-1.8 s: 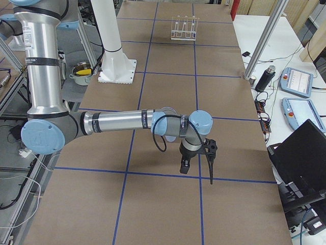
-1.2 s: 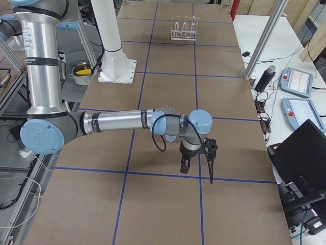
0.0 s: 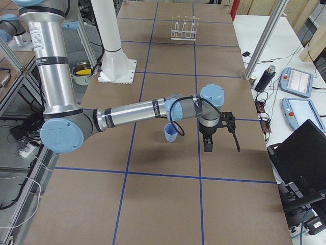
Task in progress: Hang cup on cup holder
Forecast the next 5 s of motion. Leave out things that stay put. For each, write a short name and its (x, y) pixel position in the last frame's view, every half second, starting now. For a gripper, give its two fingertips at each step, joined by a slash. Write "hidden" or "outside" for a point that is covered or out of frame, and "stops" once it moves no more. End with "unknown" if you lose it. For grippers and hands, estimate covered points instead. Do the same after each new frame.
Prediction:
light blue cup: (171, 133) (171, 133) (171, 133) (171, 133) (171, 133) (171, 132) (172, 131) (175, 124) (184, 109) (185, 90) (183, 68)
robot's left gripper: outside outside outside outside outside outside outside outside outside/(183, 0) (188, 1)/(187, 2) (189, 7)/(189, 7)
robot's right gripper: (204, 134)/(206, 150) (197, 117)/(202, 130) (185, 118)/(190, 132) (177, 125)/(182, 138) (173, 128)/(178, 141) (172, 130)/(177, 144) (173, 133)/(176, 141) (177, 131)/(177, 132) (186, 114)/(186, 115) (193, 88)/(194, 89) (189, 71)/(189, 72)

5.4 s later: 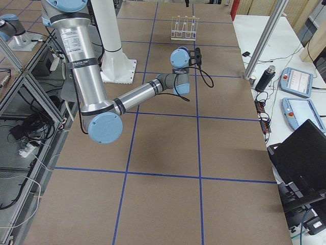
light blue cup: (182, 52) (173, 42) (165, 32) (157, 29) (155, 27) (153, 27) stops
robot's left gripper: (186, 8)/(186, 5) (180, 9)/outside (172, 13)/outside (159, 21)/(160, 7) (153, 28)/(153, 15) (150, 29)/(151, 16) (150, 29)/(151, 15) (150, 30)/(151, 15) (150, 30)/(151, 16) stops
robot's right gripper: (182, 61)/(182, 61) (176, 48)/(176, 49) (166, 38)/(166, 39) (158, 35)/(158, 36) (156, 33)/(156, 34) (154, 34)/(154, 34) stops

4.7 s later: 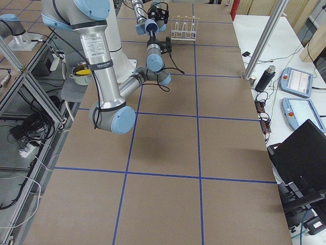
light blue cup: (151, 27) (151, 27) (151, 27) (156, 26) (164, 25) (171, 24) (188, 13) (196, 8) (203, 4) (208, 1) (201, 7)
robot's left gripper: (150, 31)/(151, 18) (150, 31)/(151, 19) (150, 30)/(150, 20) (149, 30)/(150, 20) (156, 30)/(157, 20) (170, 24)/(170, 16) (185, 11)/(185, 7) (196, 4)/(195, 1) outside outside outside/(198, 2)
robot's right gripper: (152, 33)/(152, 34) (152, 33)/(153, 34) (152, 31)/(153, 35) (152, 27)/(154, 41) (168, 33)/(170, 47) (193, 60)/(196, 76) (211, 92)/(216, 108) (214, 125)/(223, 140) (203, 141)/(211, 157) (200, 141)/(206, 156) (196, 140)/(202, 156)

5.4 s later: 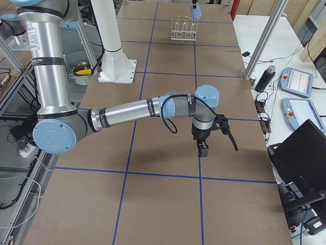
light blue cup: (196, 12) (195, 13) (194, 15) (193, 17) (193, 17) (193, 18) (193, 20) (192, 23) (192, 25) (192, 28) (192, 30)
robot's left gripper: (195, 6)/(194, 9) (192, 10)/(191, 13) (192, 10)/(191, 14) (192, 11)/(190, 16) (193, 12)/(191, 16) (193, 13)/(191, 17) (192, 15)/(191, 19) (192, 17)/(190, 21) (191, 19)/(189, 24) (194, 13)/(191, 20) (196, 2)/(193, 8)
robot's right gripper: (195, 140)/(200, 156) (195, 139)/(200, 155) (195, 139)/(199, 155) (194, 139)/(199, 155) (194, 140)/(199, 156) (194, 140)/(198, 156) (194, 140)/(198, 156) (193, 140)/(197, 156) (192, 139)/(196, 156) (191, 136)/(196, 152) (188, 138)/(193, 154)

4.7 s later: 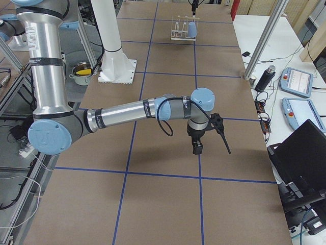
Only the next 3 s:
robot's left gripper: (195, 9)/(193, 16) outside/(192, 2) outside outside stops
robot's right gripper: (191, 136)/(195, 152) (187, 139)/(191, 156) (183, 144)/(185, 161) (180, 148)/(182, 165) stops

